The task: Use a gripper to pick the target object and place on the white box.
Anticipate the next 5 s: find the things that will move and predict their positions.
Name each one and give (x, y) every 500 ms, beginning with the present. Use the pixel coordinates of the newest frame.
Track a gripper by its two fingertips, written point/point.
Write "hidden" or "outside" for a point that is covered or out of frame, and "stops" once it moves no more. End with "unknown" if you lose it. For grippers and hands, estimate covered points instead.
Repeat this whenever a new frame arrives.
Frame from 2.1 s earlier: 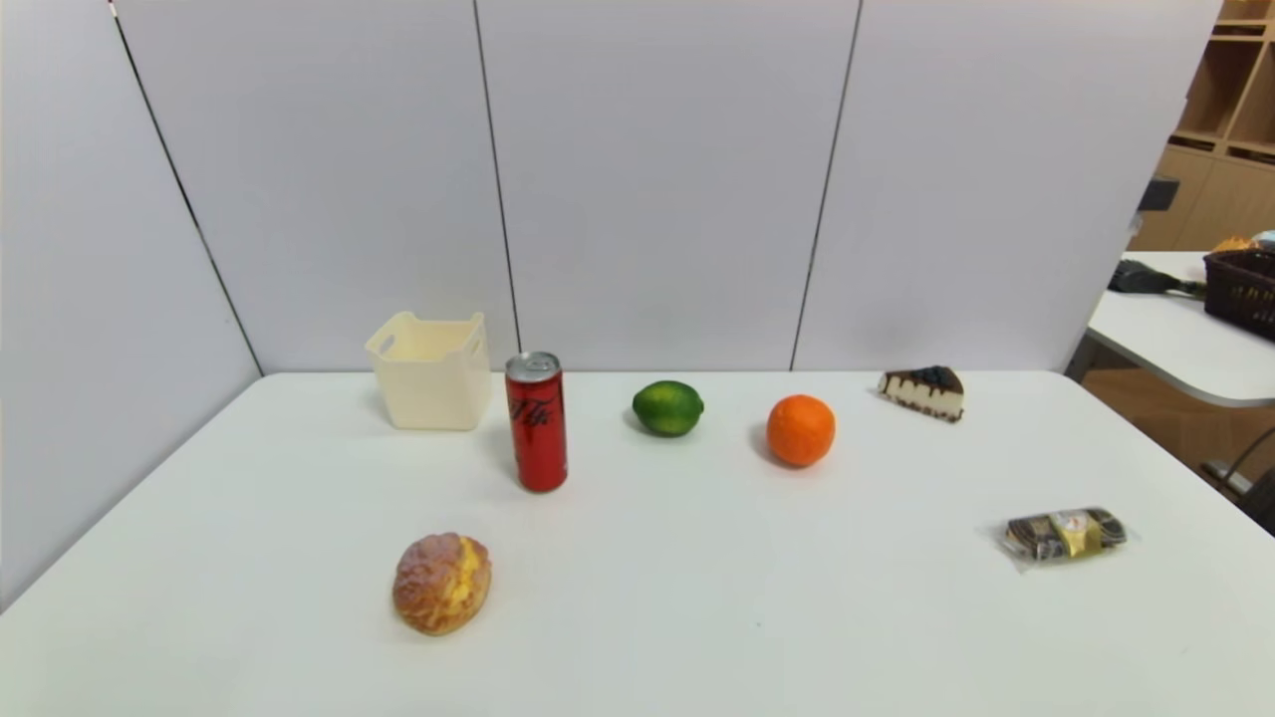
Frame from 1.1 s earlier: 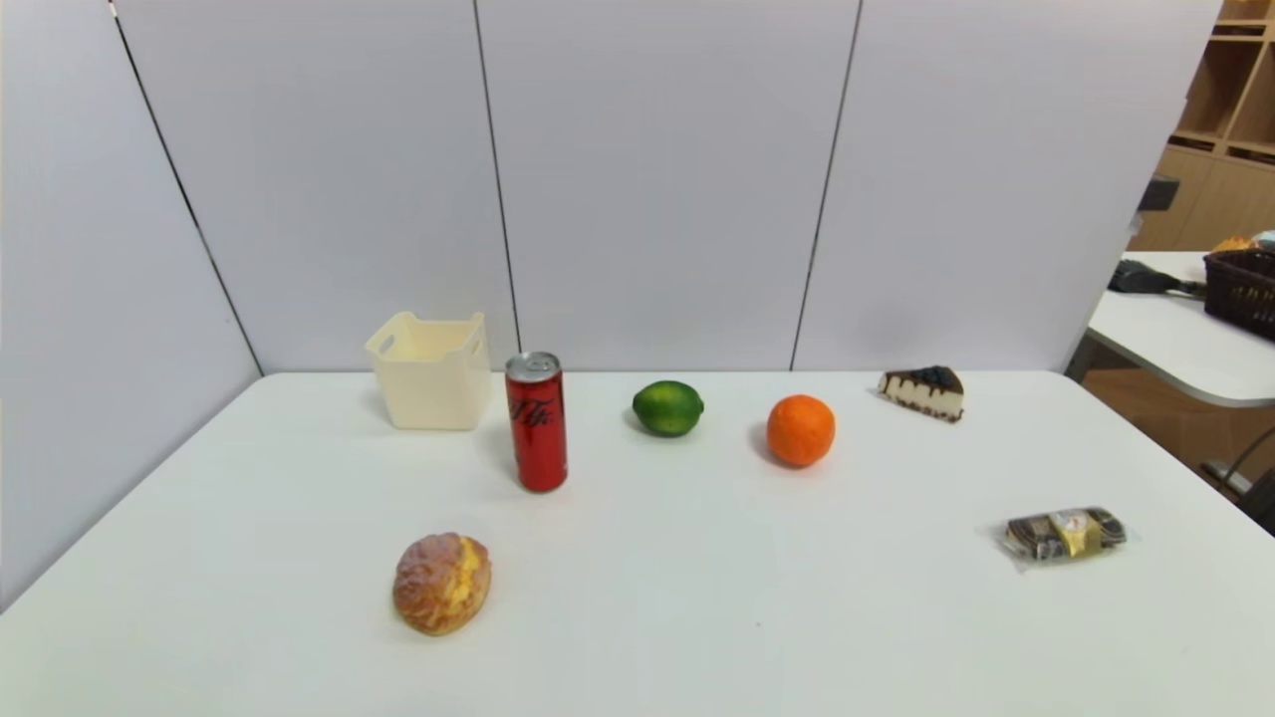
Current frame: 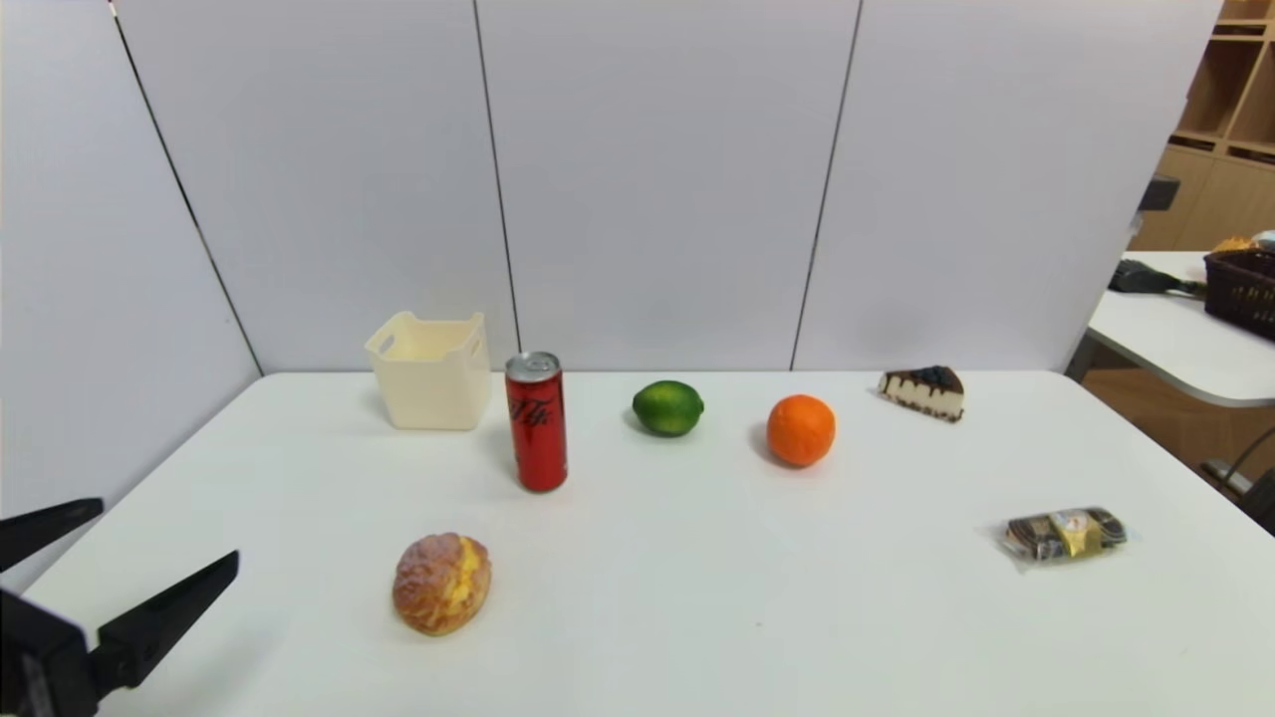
red soda can: (536, 422) (536, 422) (536, 422) (536, 422) (536, 422) (536, 422) (534, 420) (527, 416) (514, 404) (456, 339) (421, 295)
robot's left gripper: (94, 504)/(230, 555) (352, 412)/(448, 460) (453, 386)/(538, 424) (479, 395)/(560, 426) (499, 395)/(575, 423) (510, 371)/(585, 395) (511, 370)/(585, 394) (524, 378)/(566, 391) (510, 364)/(553, 376) (448, 300)/(494, 309) (409, 252)/(460, 260)

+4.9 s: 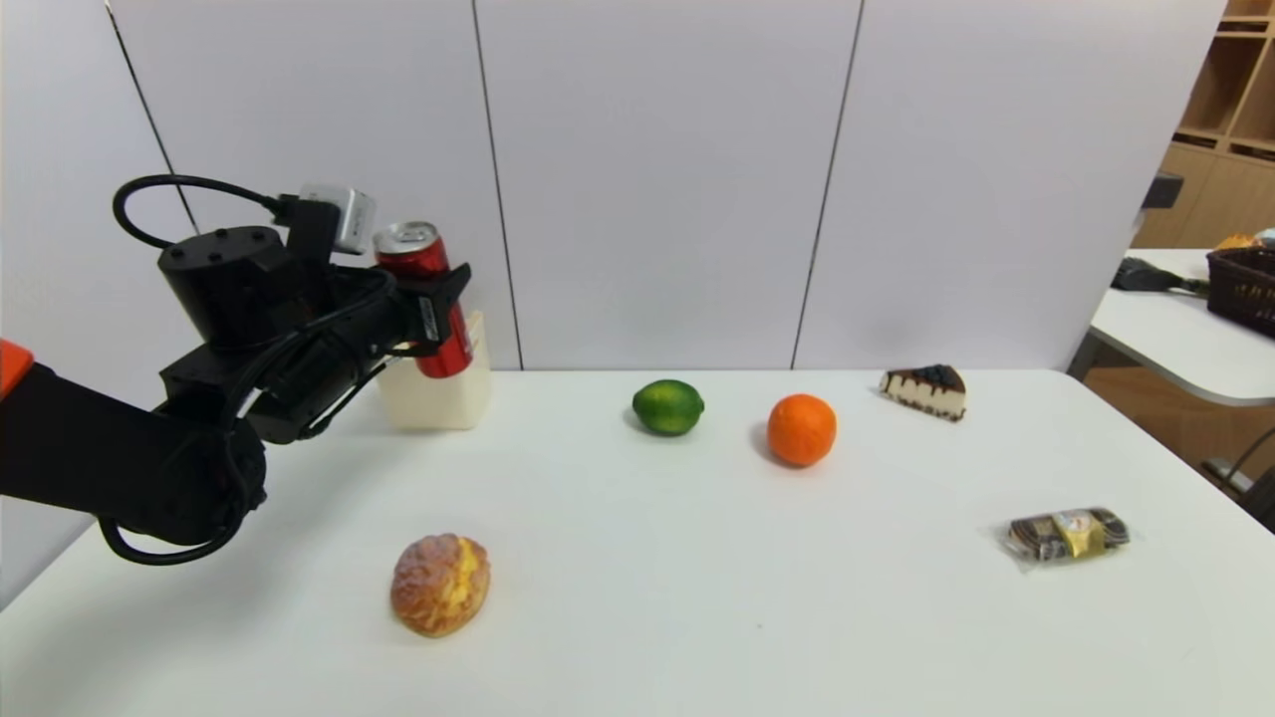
red soda can: (426, 299) (392, 271) (395, 261) (413, 270) (418, 285) (413, 304) (424, 325) (426, 326) (428, 327) (430, 327) (432, 350)
robot's left gripper: (414, 257)/(465, 265) (370, 227)/(423, 234) (380, 223)/(430, 229) (403, 233)/(449, 239) (404, 248)/(449, 253) (402, 269)/(445, 273) (411, 291)/(452, 295) stops

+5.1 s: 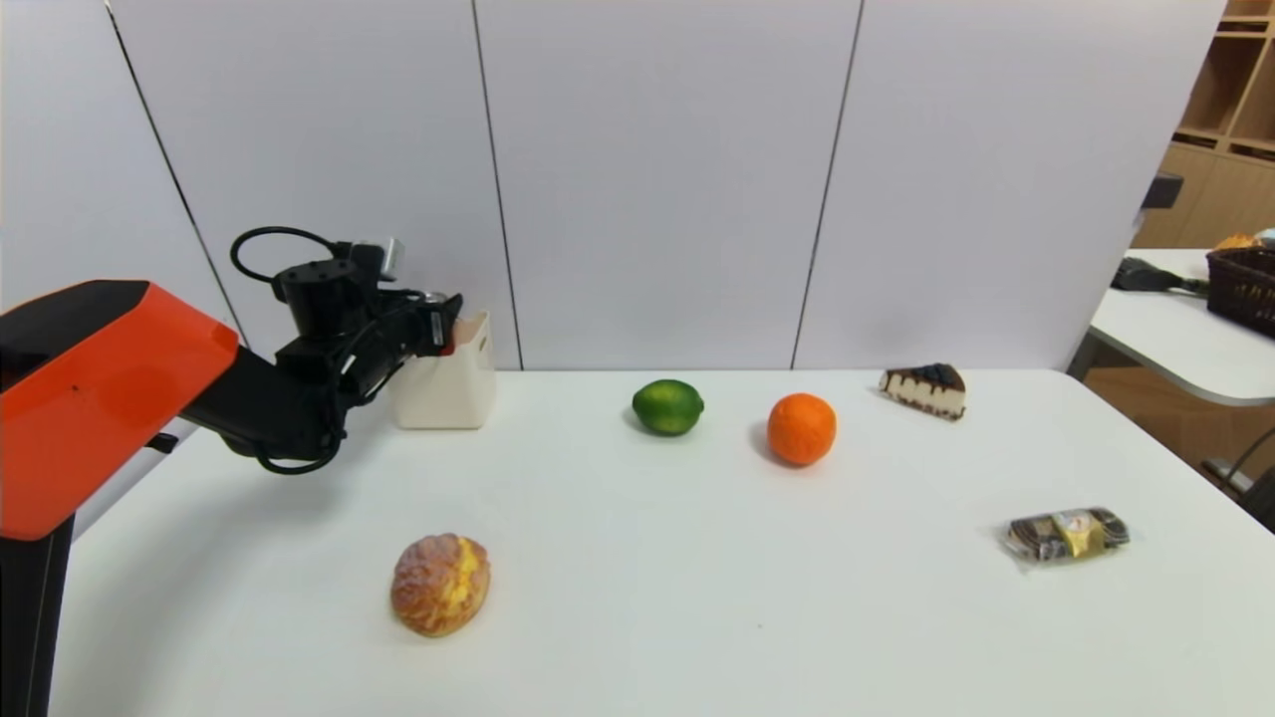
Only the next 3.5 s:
robot's left gripper: (411, 291)/(460, 296) (400, 283)/(464, 290) (369, 234)/(448, 243) (257, 219)/(370, 235) (8, 381)/(158, 432) outside/(113, 696) outside outside

